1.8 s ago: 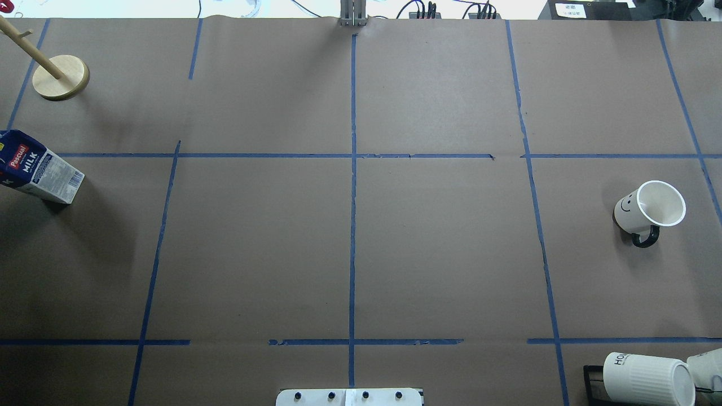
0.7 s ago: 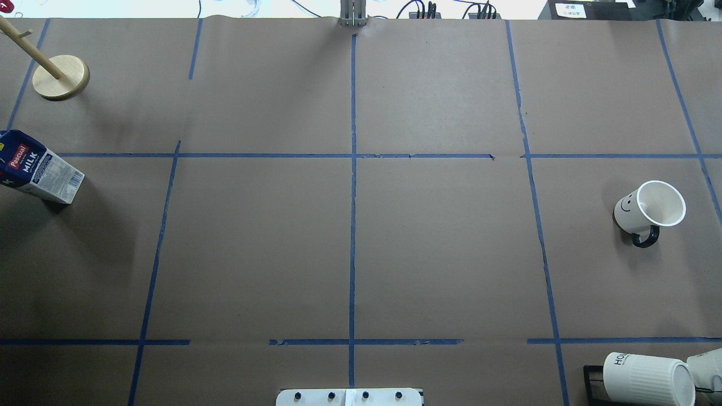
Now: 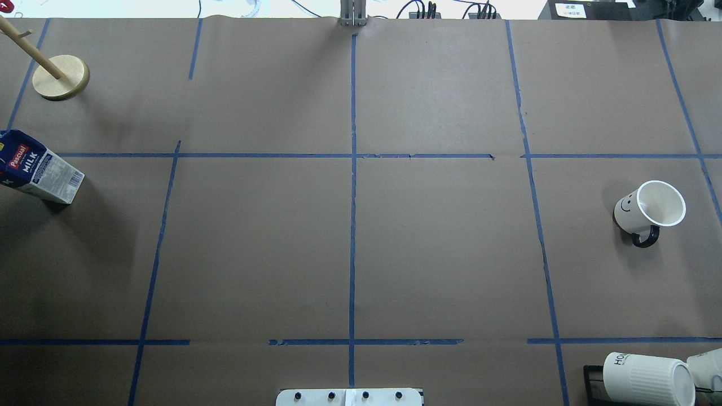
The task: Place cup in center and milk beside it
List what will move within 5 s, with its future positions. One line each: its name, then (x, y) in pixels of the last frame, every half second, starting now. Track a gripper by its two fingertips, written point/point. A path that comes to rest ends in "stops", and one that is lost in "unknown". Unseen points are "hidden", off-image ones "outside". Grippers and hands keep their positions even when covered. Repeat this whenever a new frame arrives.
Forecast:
white mug with black handle: (650, 210) (650, 210) (650, 210) (650, 210) (650, 210) (650, 210) (646, 208) (642, 190) (618, 153) (518, 149) (414, 162)
robot's right gripper: outside outside (708, 168)/outside (676, 182)/(716, 187) (660, 191)/(700, 195) (657, 200)/(696, 202) (658, 206)/(679, 207) (664, 195)/(667, 196) (649, 155)/(652, 155) (543, 148)/(546, 149) (419, 169)/(422, 170)

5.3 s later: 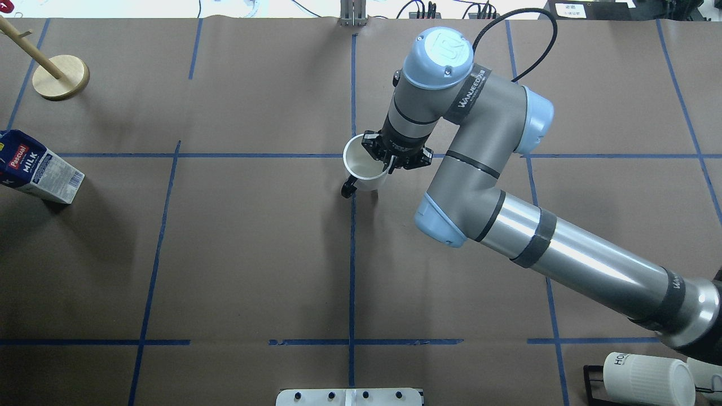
blue and white milk carton: (38, 168) (38, 168) (38, 168) (38, 168) (38, 168) (38, 168) (38, 168) (38, 168) (37, 165) (33, 159) (41, 152)
robot's left gripper: outside outside outside outside outside outside outside/(3, 138) outside/(22, 148) outside/(31, 156) outside/(25, 157) outside
robot's right gripper: (388, 168)/(391, 169) (387, 171)/(389, 172) (377, 174)/(397, 180) (380, 148)/(421, 162) (423, 115)/(468, 131) (450, 97)/(497, 113) (458, 86)/(506, 103) (471, 70)/(518, 89) (479, 66)/(526, 86) stops

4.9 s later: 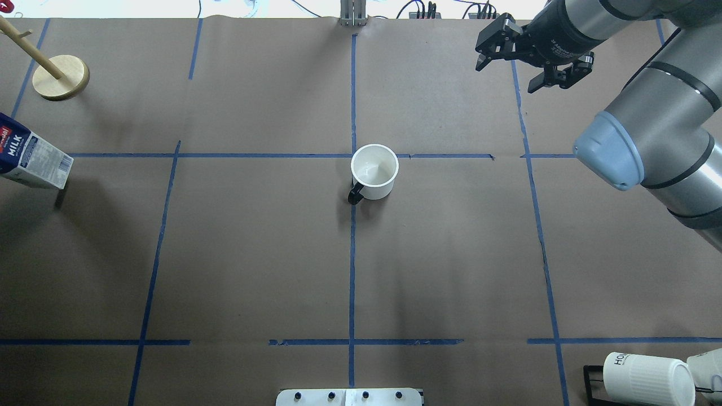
blue and white milk carton: (29, 155) (86, 141) (142, 127) (226, 143) (288, 157) (311, 159) (323, 164) (326, 167) stops
robot's left gripper: outside/(4, 143) outside/(14, 102) (106, 98)/(129, 96) (216, 130)/(238, 128) (279, 145)/(299, 143) (301, 143)/(320, 141) (310, 151)/(329, 148) (309, 153)/(335, 149) (299, 149)/(345, 143) (289, 140)/(339, 133) (199, 122)/(252, 121)
robot's right gripper: (479, 67)/(527, 87) (512, 73)/(561, 87) (594, 87)/(642, 91) (668, 108)/(715, 107) (714, 126)/outside (720, 126)/outside (720, 125)/outside (720, 124)/outside (720, 124)/outside (721, 127)/outside outside

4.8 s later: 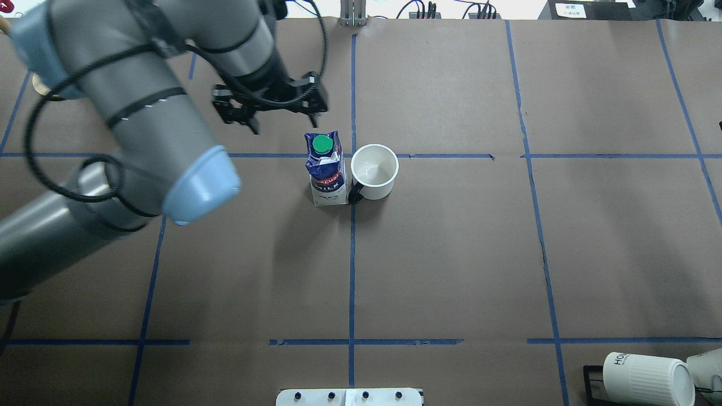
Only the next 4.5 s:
robot's left gripper: (259, 130)/(312, 124) (124, 122)/(177, 126) outside/(20, 126) outside outside outside stops

